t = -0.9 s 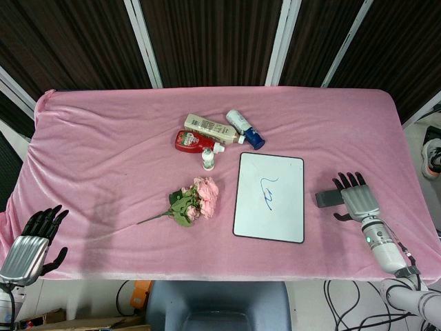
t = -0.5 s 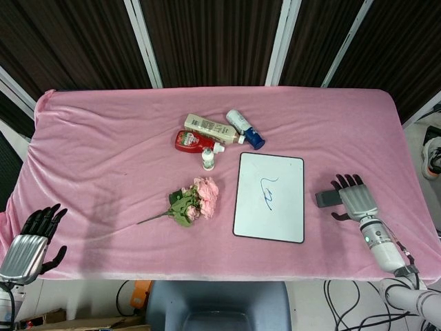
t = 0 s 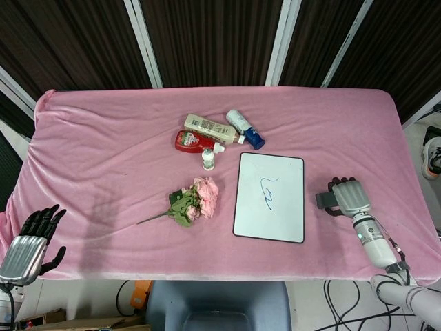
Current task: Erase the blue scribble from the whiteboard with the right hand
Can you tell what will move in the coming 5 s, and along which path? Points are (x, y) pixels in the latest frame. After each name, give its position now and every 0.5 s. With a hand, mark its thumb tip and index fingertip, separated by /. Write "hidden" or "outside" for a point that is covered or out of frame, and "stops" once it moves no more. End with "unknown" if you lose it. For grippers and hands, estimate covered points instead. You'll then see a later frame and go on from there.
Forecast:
dark grey whiteboard eraser: (331, 199) (332, 197) (329, 195) (308, 187) (281, 189) (269, 199) (268, 200) (272, 185) (276, 173) (288, 175) (323, 197)
right robot hand: (325, 208)/(329, 186) (323, 202)/(328, 183) (319, 199)/(326, 180) (299, 192)/(306, 172) (271, 195)/(276, 174) (259, 205)/(260, 184) (258, 206)/(257, 185) (262, 191)/(261, 170) (266, 179)/(265, 158) (278, 180)/(279, 159) (314, 204)/(314, 182)

